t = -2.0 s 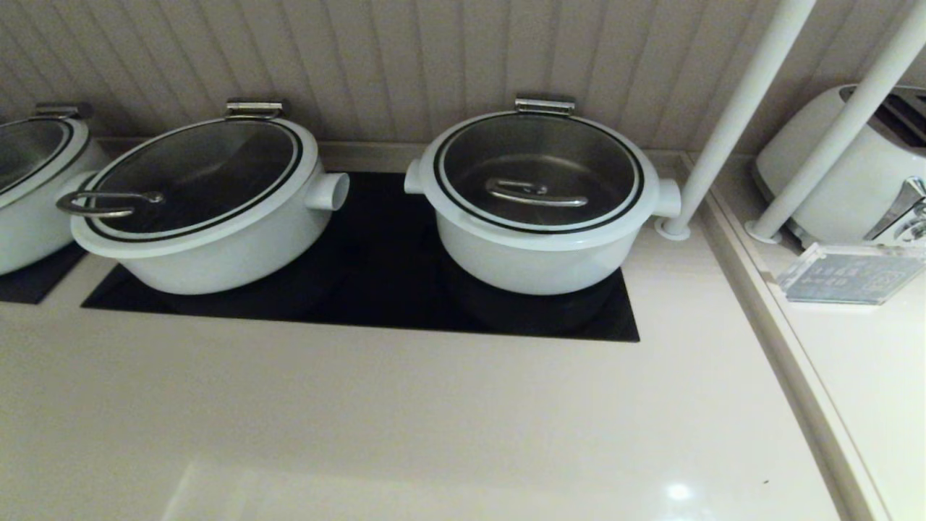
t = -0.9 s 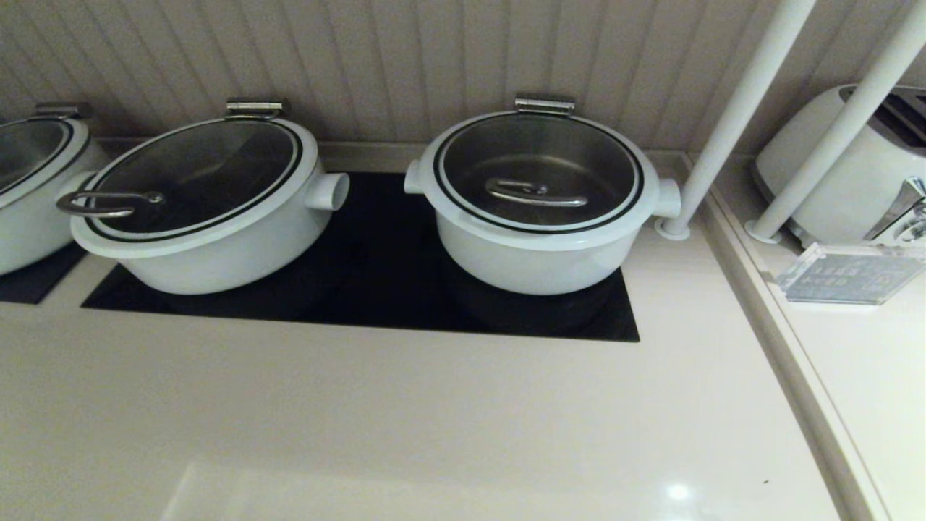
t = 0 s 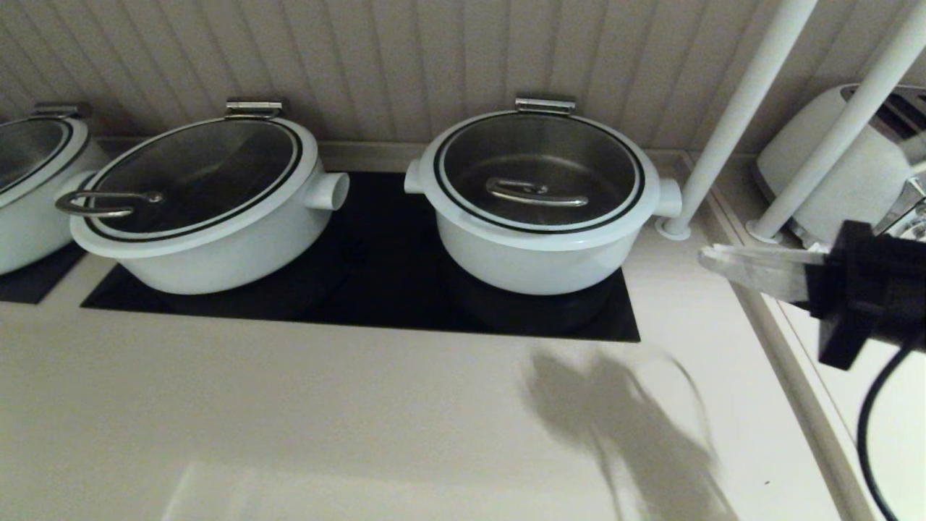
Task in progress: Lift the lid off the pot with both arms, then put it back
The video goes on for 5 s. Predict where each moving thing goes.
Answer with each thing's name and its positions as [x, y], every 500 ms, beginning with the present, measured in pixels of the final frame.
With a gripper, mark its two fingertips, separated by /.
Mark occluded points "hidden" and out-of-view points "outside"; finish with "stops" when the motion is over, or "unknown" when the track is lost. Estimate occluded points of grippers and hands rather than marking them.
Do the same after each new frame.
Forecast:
glass pot lid with white rim and metal handle: [540, 178] [540, 178] [540, 178] [540, 177] [539, 173] [539, 170] [539, 165] [540, 159] [540, 156] stops
robot's left gripper: outside outside outside outside outside outside outside outside outside [39, 329]/[42, 331] [222, 244]/[224, 245]
robot's right gripper: [692, 255]/[693, 253] [563, 239]/[564, 237] [531, 239]/[533, 237] [523, 230]/[525, 229] [526, 203]/[529, 202] [531, 180]/[533, 179] [537, 161]/[539, 160] [539, 148]/[541, 147] [540, 139]/[543, 138] [540, 135]/[543, 134] [539, 126]/[542, 126]

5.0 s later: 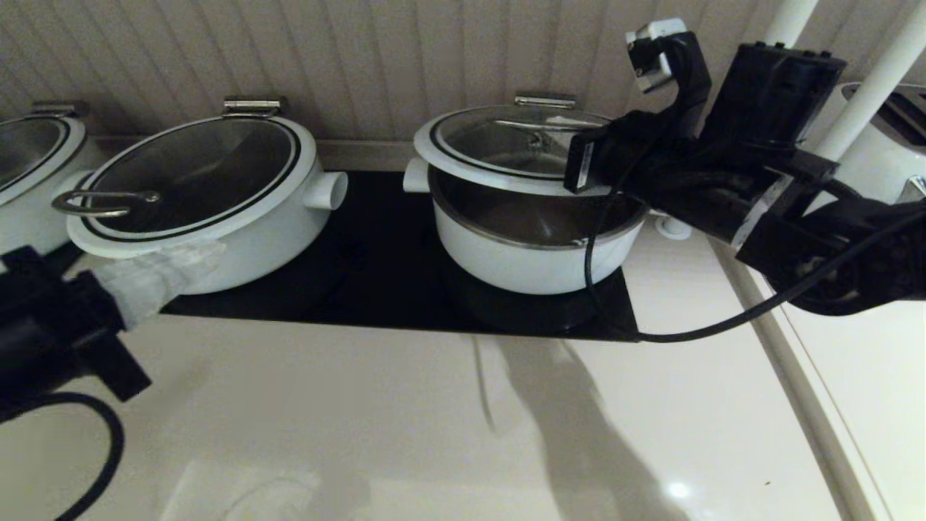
robot's left gripper: [222, 244]/[224, 245] [365, 220]/[368, 221] [445, 223]/[448, 224] [469, 206]/[471, 206] [477, 198]/[479, 198] [483, 185]/[485, 186] [483, 179]/[486, 180] [478, 177]/[480, 178] stops
robot's right gripper: [539, 126]/[542, 126] [543, 128]/[545, 127] [544, 117]/[547, 117] [546, 114]/[548, 113] [551, 112]/[554, 111] [561, 120]/[563, 119] [585, 143]/[587, 142] [621, 175]/[623, 174] [631, 249]/[633, 248] [617, 250]/[619, 249] [599, 232]/[602, 231]

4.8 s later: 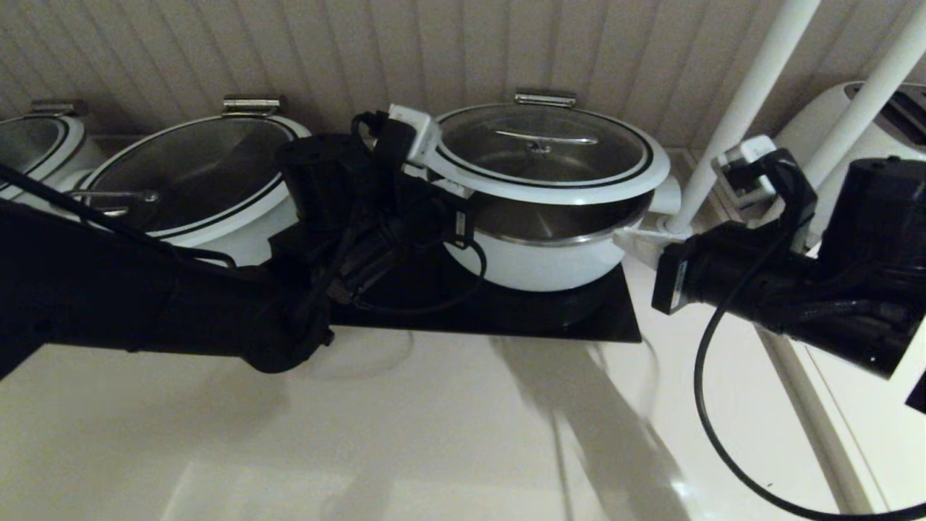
glass pot lid with white rim and metal handle: [544, 153] [544, 153] [544, 152] [544, 150] [544, 148] [544, 145] [544, 141] [546, 139] [547, 134] stops
robot's left gripper: [477, 174]/[480, 175] [477, 173]/[479, 173] [476, 173]/[479, 174] [476, 174]/[479, 175] [470, 193]/[472, 194] [448, 233]/[450, 234] [396, 274]/[398, 275] [300, 322]/[303, 323] [227, 361]/[230, 362] [202, 392]/[205, 393] [168, 407]/[171, 408]
robot's right gripper: [607, 237]/[610, 236] [585, 225]/[587, 224] [586, 203]/[588, 202] [591, 187]/[593, 186] [591, 177]/[594, 176] [593, 167]/[596, 167] [594, 164]/[596, 163] [598, 162]/[600, 161] [604, 153]/[606, 152] [604, 146]/[607, 146] [604, 144]/[607, 144]

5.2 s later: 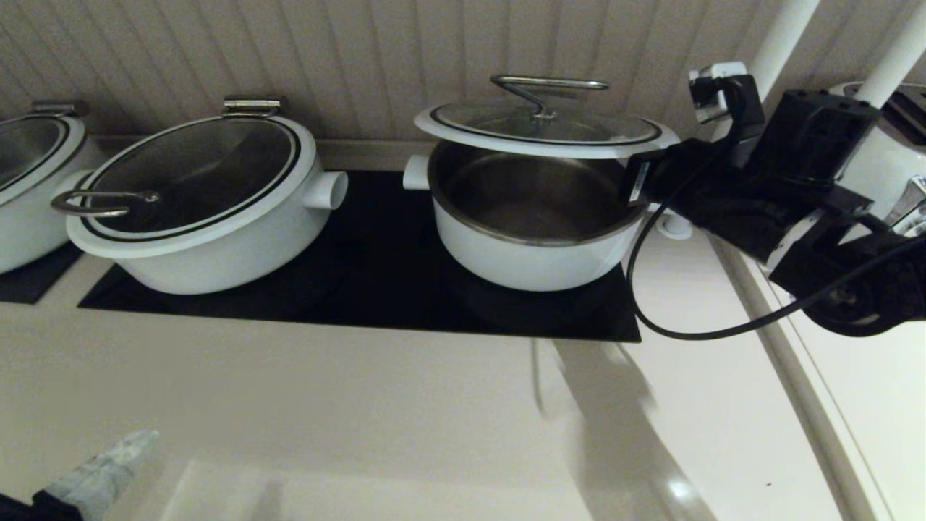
glass pot lid with white rim and metal handle: [547, 127] [547, 123] [547, 123] [548, 119] [548, 116] [550, 111] [551, 104] [553, 92] [557, 74] [560, 59] [562, 47]
robot's left gripper: [151, 434]/[155, 435] outside outside outside outside outside outside outside stops
robot's right gripper: [604, 144]/[607, 143] [607, 140]/[609, 139] [607, 139]/[610, 139] [613, 135]/[615, 135] [616, 131]/[619, 130] [620, 121]/[622, 121] [623, 119]/[625, 119] [631, 101]/[633, 101] [635, 82]/[638, 82] [641, 60]/[643, 60] [645, 43]/[648, 43]

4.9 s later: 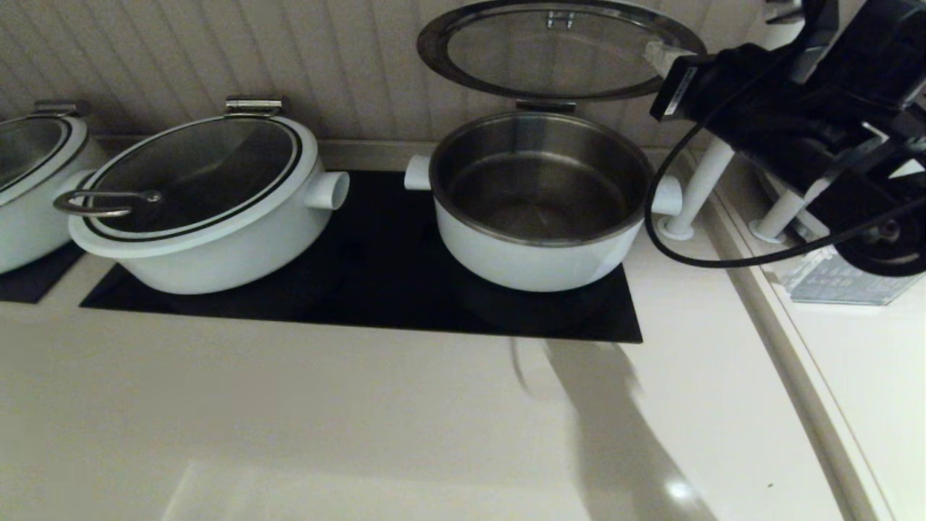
glass pot lid with white rim and metal handle: [561, 49] [564, 35] [567, 20] [566, 24] stops
robot's right gripper: [645, 45]/[648, 45] [650, 29]/[652, 28] [656, 14]/[659, 14] outside [665, 6]/[668, 6] [672, 29]/[675, 29] [681, 81]/[684, 81] [729, 71]/[732, 70] outside outside outside

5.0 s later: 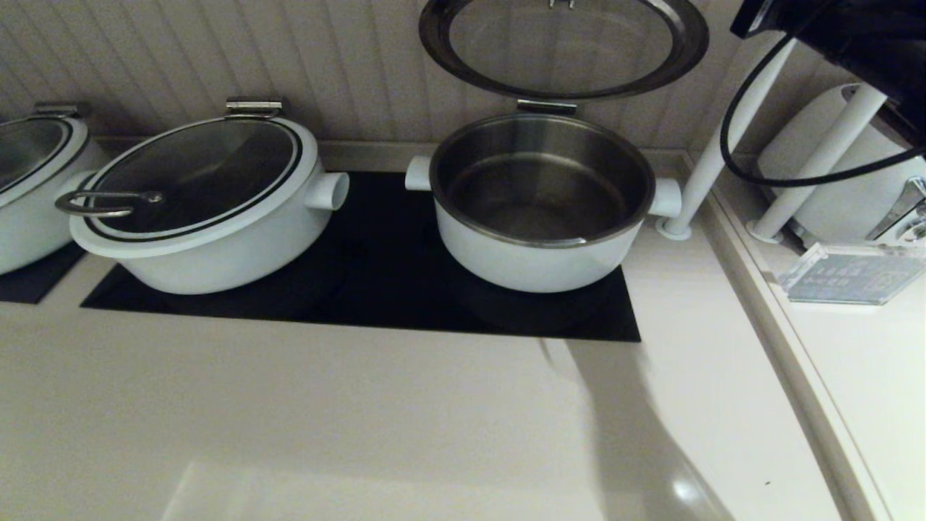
glass pot lid with white rim and metal handle: [563, 29] [563, 32] [563, 35] [559, 57] [556, 79] [552, 98] [549, 115] [546, 135] [542, 154] [541, 173] [540, 181]
robot's right gripper: outside outside [671, 3]/[674, 2] [662, 18]/[665, 17] [655, 52]/[657, 51] [641, 77]/[643, 76] [633, 106]/[635, 105] [628, 134]/[630, 133] [614, 160]/[616, 159] [597, 183]/[599, 182] [591, 203]/[593, 202]

